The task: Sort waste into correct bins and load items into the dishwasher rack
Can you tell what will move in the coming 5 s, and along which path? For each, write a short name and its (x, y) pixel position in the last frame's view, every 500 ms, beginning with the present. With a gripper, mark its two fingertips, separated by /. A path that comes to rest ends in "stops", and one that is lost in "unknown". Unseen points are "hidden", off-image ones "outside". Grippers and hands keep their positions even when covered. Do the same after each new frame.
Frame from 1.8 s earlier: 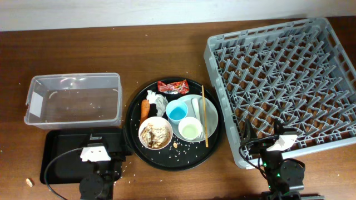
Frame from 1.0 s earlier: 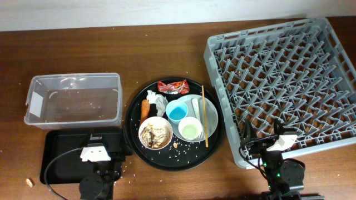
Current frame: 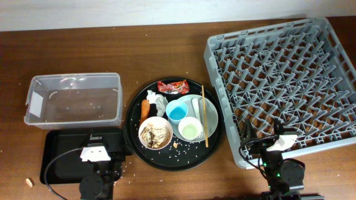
white cup: (190, 128) (190, 128) (190, 128) (190, 128) (190, 128) (190, 128) (190, 128) (190, 128) (190, 128) (190, 128) (184, 122)
robot's left gripper: (94, 128)/(124, 125) (94, 128)/(124, 125) (94, 128)/(124, 125) (94, 128)/(124, 125) (94, 128)/(124, 125) (107, 126)/(138, 138) (117, 118)/(147, 124) (144, 121)/(157, 126) (180, 126)/(188, 126) (174, 128)/(182, 128) (183, 129)/(183, 129)
robot's right gripper: (248, 120)/(275, 120) (248, 120)/(275, 120) (248, 120)/(275, 120) (248, 120)/(275, 120) (248, 120)/(275, 120) (238, 137)/(262, 122) (209, 137)/(232, 133) (213, 120)/(235, 123) (237, 125)/(261, 132) (237, 127)/(262, 134) (227, 125)/(251, 127)

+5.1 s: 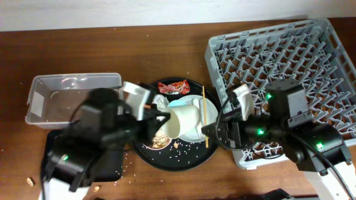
white cup: (182, 121) (179, 108) (231, 107) (293, 118) (298, 127) stops
blue cup: (177, 112) hidden hidden (177, 112) (177, 112) (179, 110) (201, 103) (282, 103) (328, 112) (321, 115) (321, 115)
robot's left gripper: (175, 120)/(175, 120) (169, 102)/(169, 102) (173, 106)/(173, 108) (152, 98)/(169, 107) (117, 113)/(145, 114) (166, 106)/(173, 108) (179, 101)/(179, 101) (176, 92)/(174, 112) (114, 101)/(144, 105) stops
robot's right gripper: (207, 129)/(223, 120) (190, 124)/(194, 105) (185, 123)/(188, 110) (288, 123)/(301, 134) (289, 115)/(309, 131) (262, 121)/(287, 127) (227, 130)/(238, 115) (209, 119)/(216, 109) (322, 109)/(331, 121) (224, 94)/(242, 94) (200, 112)/(214, 111)

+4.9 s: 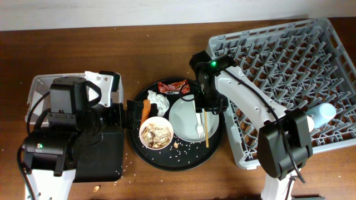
wooden chopstick: (205, 116) (205, 116) (206, 116) (213, 110) (235, 81) hidden hidden hidden (230, 90) stops
white plastic fork: (198, 118) (198, 118) (198, 118) (198, 118) (198, 118) (198, 118) hidden hidden hidden (230, 92) (230, 92)
pale grey plate: (194, 118) (194, 118) (194, 118) (194, 118) (194, 118) (194, 118) (194, 118) (194, 118) (194, 118) (194, 118) (225, 78)
robot's right gripper: (200, 112)/(214, 111) (201, 112)/(215, 111) (202, 111)/(214, 110) (207, 118)/(207, 118) (226, 90)/(239, 86) (192, 109)/(209, 106) (200, 122)/(208, 121) (202, 120)/(202, 120) (224, 92)/(238, 89) (201, 139)/(214, 143) (217, 128)/(217, 128)

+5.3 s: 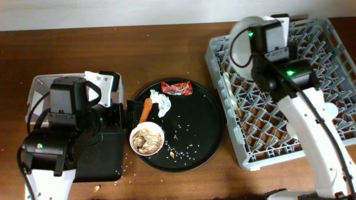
pale grey plate: (248, 48) (258, 75) (256, 77) (254, 80) (253, 82) stops
crumpled white napkin: (161, 103) (161, 103) (161, 103) (161, 103) (161, 103) hidden hidden hidden (112, 98) stops
red wrapper: (177, 88) (177, 88) (177, 88) (177, 88) (177, 88) (177, 88) (168, 93) (134, 102) (95, 110) stops
carrot: (145, 112) (145, 112) hidden hidden hidden (145, 112) (145, 112) (145, 112) (146, 112) (131, 109) (93, 101)
robot's left gripper: (113, 101)/(142, 105) (113, 101)/(142, 105) (113, 101)/(142, 105) (117, 99)/(146, 104) (163, 104)/(173, 107) (89, 90)/(106, 87) (169, 84)/(181, 92) (87, 91)/(89, 91) (144, 100)/(158, 103) (149, 97)/(154, 98) (86, 92)/(92, 88)
robot's right gripper: (278, 48)/(278, 48) (280, 55)/(288, 51) (300, 122)/(343, 124) (308, 139)/(351, 140) stops

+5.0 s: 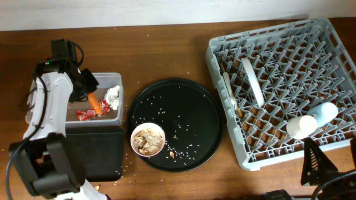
red wrapper: (93, 110) (85, 108) stops
carrot: (93, 101) (113, 102) stops
pale pink bowl: (148, 139) (148, 139) (148, 139) (138, 139) (102, 139) (85, 145) (86, 144) (96, 138) (134, 100) (221, 81) (252, 112)
food scraps: (148, 141) (148, 141) (148, 141) (138, 141) (102, 143) (90, 165) (93, 163) (92, 163) (90, 161) stops
robot's left gripper: (86, 92)/(92, 88) (93, 95)/(124, 95) (146, 139)/(164, 144) (161, 150)/(162, 151) (121, 130)/(121, 130) (91, 138)/(91, 138) (91, 138)/(91, 138) (98, 141)/(98, 141) (142, 101)/(142, 101) (228, 80)/(228, 80) (270, 117)/(270, 117)

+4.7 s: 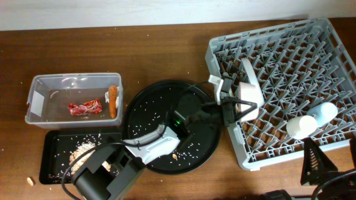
pale pink bowl: (248, 102) (254, 118) (247, 119) (244, 121) (241, 122) stops
robot's left gripper: (256, 104)/(256, 104) (264, 118)/(264, 118) (256, 116)/(256, 116) (247, 115)/(258, 114) (234, 121)/(248, 117) (129, 135)/(158, 131) (83, 140)/(118, 133) (84, 141)/(119, 133) (84, 141)/(119, 133) (66, 148)/(97, 133) (84, 132)/(109, 122)
robot's right gripper: (307, 138)/(350, 139) (307, 138)/(350, 139) (307, 138)/(349, 139) (307, 138)/(350, 139) (307, 138)/(350, 139) (307, 139)/(350, 139) (292, 135)/(332, 138) (240, 124)/(268, 116) (237, 125)/(263, 118) stops

